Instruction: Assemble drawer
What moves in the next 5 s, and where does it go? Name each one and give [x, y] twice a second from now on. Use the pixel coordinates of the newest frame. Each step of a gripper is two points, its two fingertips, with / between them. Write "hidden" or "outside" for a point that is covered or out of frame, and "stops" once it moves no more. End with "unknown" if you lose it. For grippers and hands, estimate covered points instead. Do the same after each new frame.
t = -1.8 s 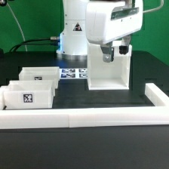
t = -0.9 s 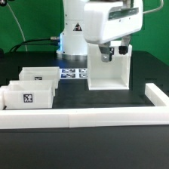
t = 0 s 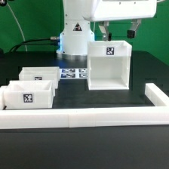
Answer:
white drawer housing: [109, 64] [109, 64] [109, 64] [109, 64] [109, 64] [108, 64] [106, 65] [106, 66] [106, 70] [107, 78] [109, 78]
gripper: [109, 40]/[129, 38] [102, 36]/[125, 35] [108, 39]/[131, 38] [109, 40]/[132, 39] [112, 47]/[134, 46] [114, 50]/[133, 49] [123, 50]/[124, 50] [123, 50]/[124, 50] [122, 55]/[124, 54] [126, 60]/[127, 60] [134, 63]/[135, 63]

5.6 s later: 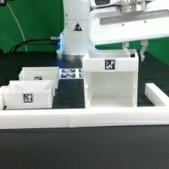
white drawer housing: [110, 79] [114, 78] [116, 77] [121, 77] [129, 77] [136, 79] [140, 82] [140, 83] stops
gripper: [136, 62]/[137, 62] [138, 61]/[140, 61] [136, 61]/[138, 61] [139, 60]/[140, 60] [140, 61]/[140, 61] [150, 64]/[150, 64] [155, 69]/[156, 69] [155, 69]/[156, 70] [150, 68]/[162, 71] [140, 59]/[158, 59] [128, 48]/[147, 45]

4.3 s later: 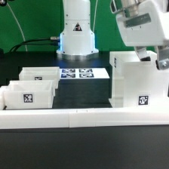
gripper: [150, 68]/[163, 71] [128, 47]/[147, 44] [119, 49]/[145, 45] [87, 49]/[118, 43] [75, 53]/[107, 47] [50, 61]/[80, 59] [52, 61]/[82, 59] [42, 72]/[70, 70] [37, 80]/[64, 79] [35, 87]/[62, 86] [37, 95]/[63, 93]

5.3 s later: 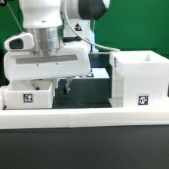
white drawer with knob: [29, 94] [29, 94] [31, 92] [34, 89] [43, 86] [48, 89] [54, 90] [64, 91] [72, 93] [80, 94] [88, 95]
gripper: [37, 96]/[63, 94] [48, 95]/[52, 95] [49, 95]/[51, 95] [54, 89]/[56, 89] [61, 85]/[63, 85] [62, 87]/[63, 86] [62, 87]/[63, 87] [64, 89]/[65, 88] [64, 90]/[64, 90] [71, 91]/[71, 91] [77, 94]/[77, 93]

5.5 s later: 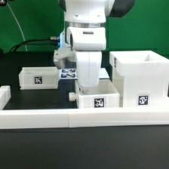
white drawer with knob: [97, 97] [99, 100] [101, 100] [104, 100] [104, 100] [106, 100] [107, 100] [110, 99] [108, 100] stops
gripper: [82, 94]/[82, 93] [85, 97]/[85, 96] [87, 97]/[86, 96] [89, 97]/[89, 97] [90, 97]/[90, 97] [92, 98]/[92, 97] [92, 98]/[91, 97] [95, 97]/[95, 97] [93, 97]/[92, 94] [92, 87]/[88, 80] [76, 82]/[75, 76]

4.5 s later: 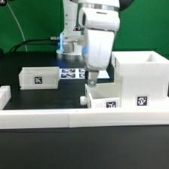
white drawer with knob: [108, 100] [108, 100] [108, 100] [112, 100] [121, 99] [131, 99] [136, 98] stops
gripper: [92, 87]/[88, 80] [76, 82]/[75, 76] [60, 89]/[57, 82] [62, 98]/[59, 88] [79, 102]/[76, 92] [95, 102]/[92, 91] [101, 101]/[98, 90] [80, 95]/[81, 85] [47, 76]/[54, 70] [41, 76]/[52, 69] [34, 71]/[55, 67]

